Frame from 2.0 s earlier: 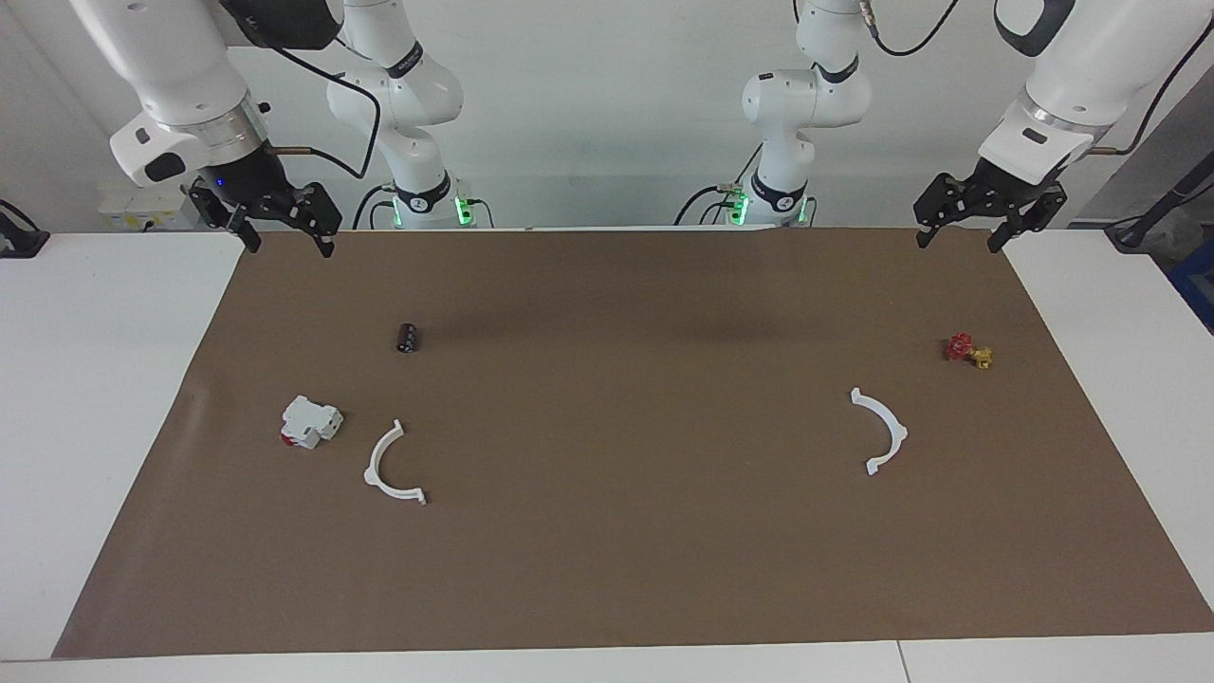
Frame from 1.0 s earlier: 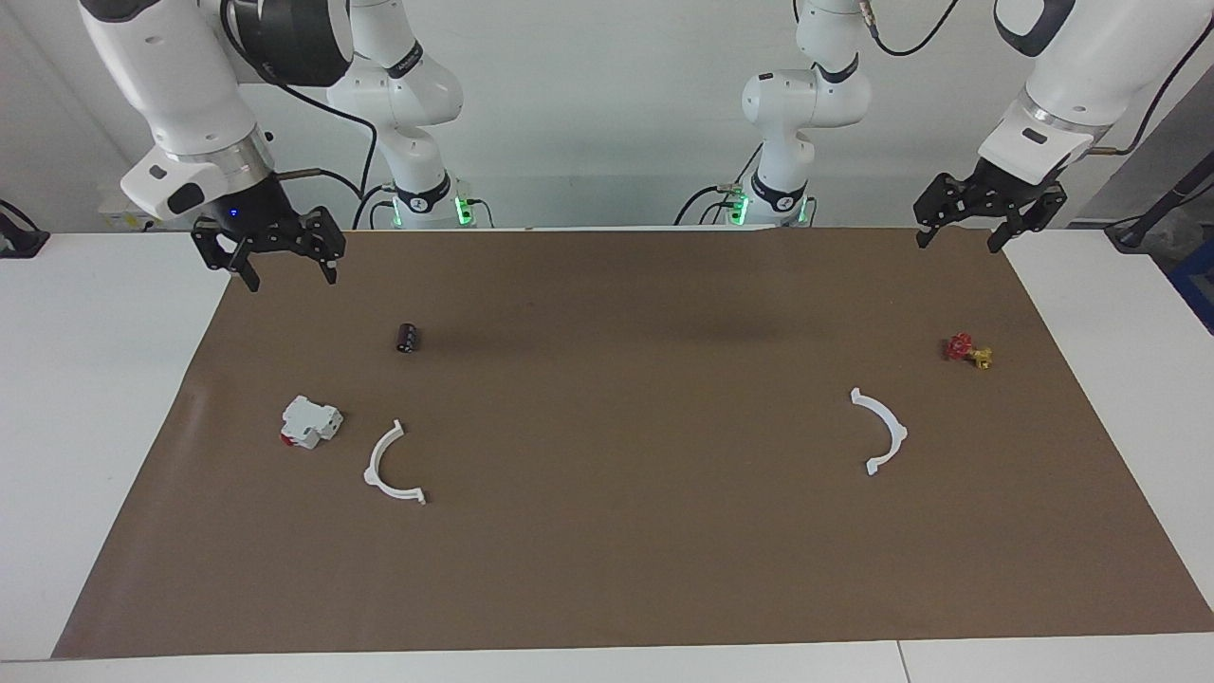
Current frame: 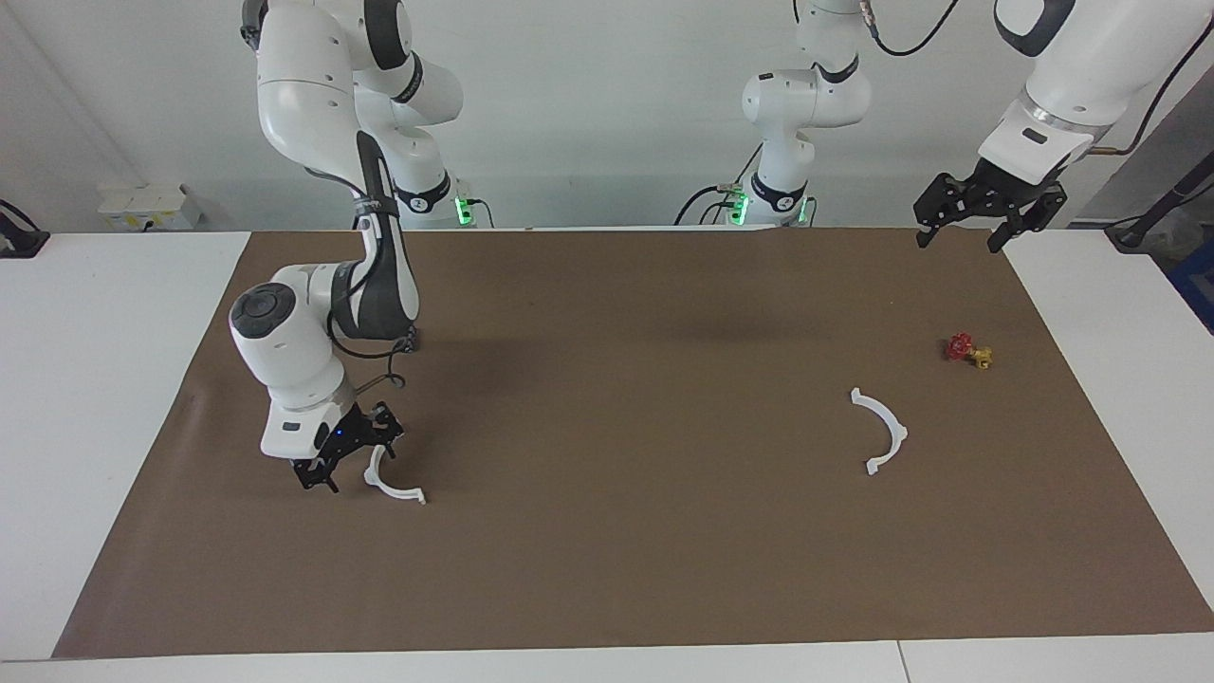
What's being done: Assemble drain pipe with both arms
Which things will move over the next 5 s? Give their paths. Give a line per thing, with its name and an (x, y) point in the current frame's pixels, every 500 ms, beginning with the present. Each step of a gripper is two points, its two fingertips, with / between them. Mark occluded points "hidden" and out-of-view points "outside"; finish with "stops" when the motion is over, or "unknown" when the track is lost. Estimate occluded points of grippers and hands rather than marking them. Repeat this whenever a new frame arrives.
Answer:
white half-ring pipe clamp: (393, 463) (396, 462) (462, 440) (527, 417) (589, 396) (597, 395) (606, 393) stops
robot's left gripper: (927, 241)/(994, 245) (927, 241)/(994, 245) (927, 241)/(994, 245) (927, 241)/(994, 245) (927, 241)/(994, 245) (927, 241)/(994, 245) (926, 245)/(992, 248) (916, 298)/(978, 300) (908, 371)/(966, 370) (892, 419)/(942, 418) (886, 434)/(931, 433)
robot's right gripper: (336, 488)/(388, 457) (361, 490)/(384, 476) (369, 486)/(381, 480) (473, 439)/(485, 436) (568, 401)/(580, 399) (598, 397)/(610, 396) (589, 402)/(601, 401) (587, 403)/(602, 401) (568, 393)/(621, 389) (406, 372)/(468, 381) (302, 310)/(369, 319)

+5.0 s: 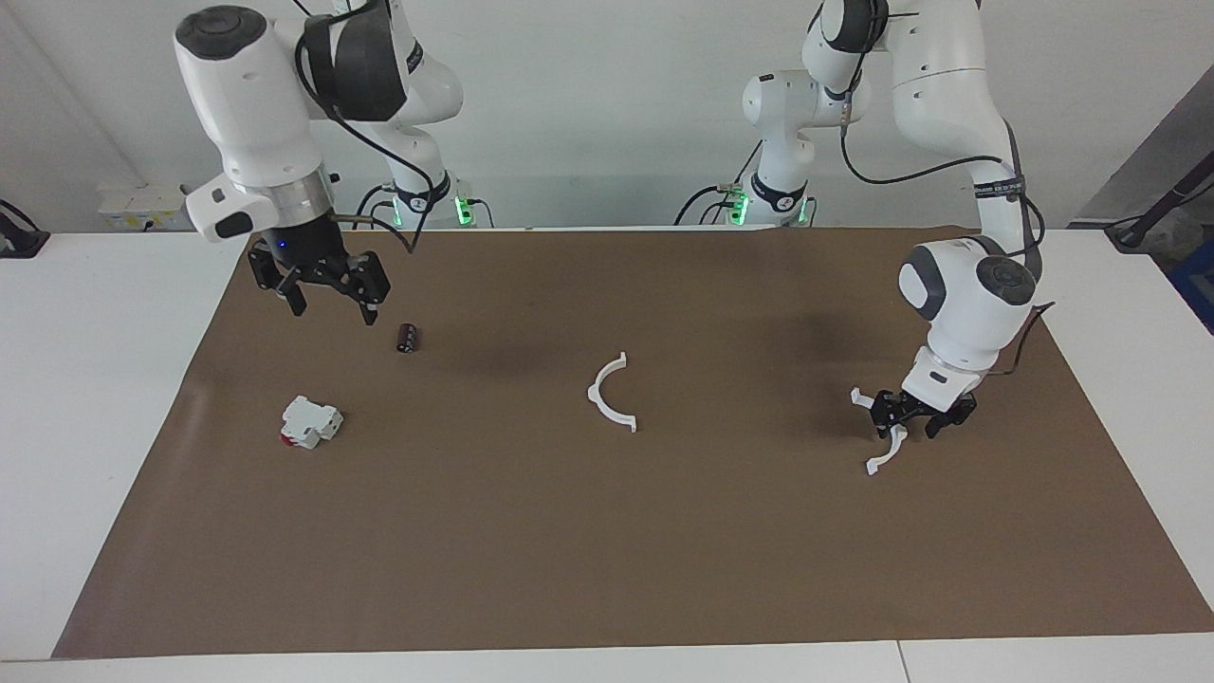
white half-ring pipe clamp: (880, 431) (880, 431) (871, 427) (800, 419) (730, 413) (687, 400) (670, 393) (658, 388) (651, 390) stops
robot's left gripper: (886, 434)/(930, 433) (888, 435)/(920, 434) (894, 432)/(905, 432) (814, 421)/(825, 421) (741, 414)/(752, 412) (700, 402)/(710, 401) (680, 394)/(691, 393) (667, 388)/(678, 387) stops
robot's right gripper: (300, 307)/(367, 316) (249, 244)/(318, 254) (259, 242)/(328, 249) (252, 242)/(321, 246) (257, 241)/(326, 245) stops

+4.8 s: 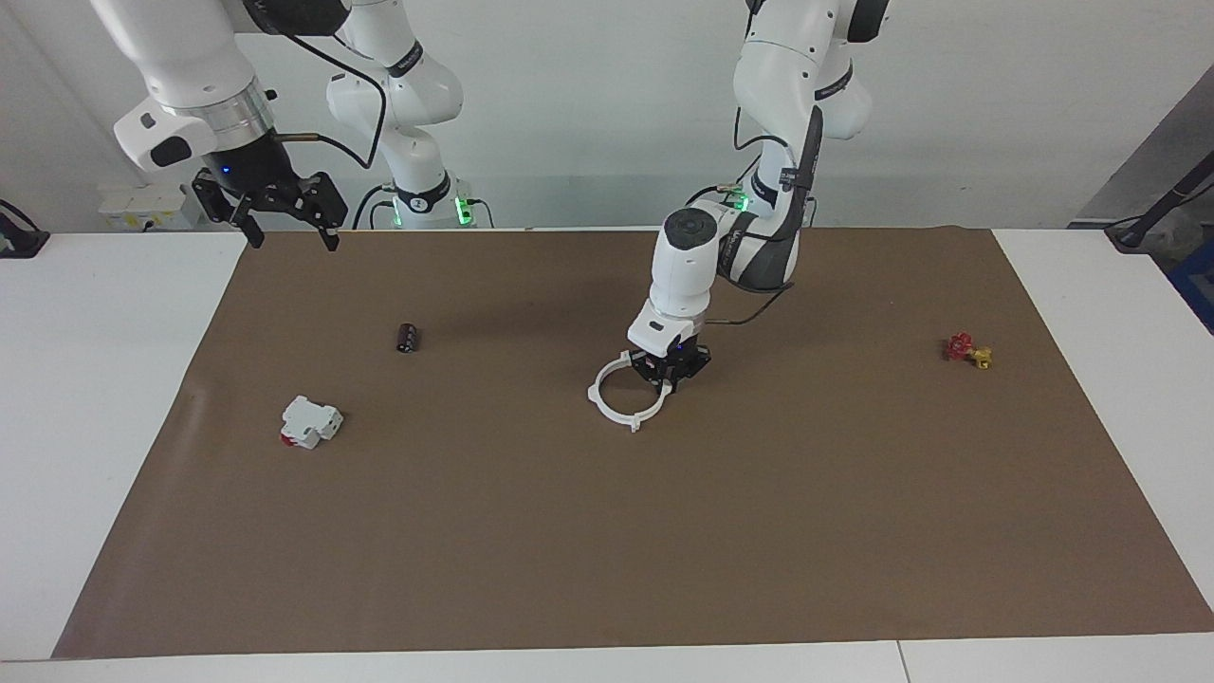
robot's left gripper: (660, 391)/(670, 390) (661, 392)/(671, 391) (660, 393)/(671, 392) (660, 393)/(671, 392) (644, 392)/(684, 388) (668, 395)/(719, 389) (783, 356)/(839, 354) (902, 293)/(963, 296) (939, 252)/(1007, 256) (929, 230)/(994, 234) (930, 228)/(995, 230)

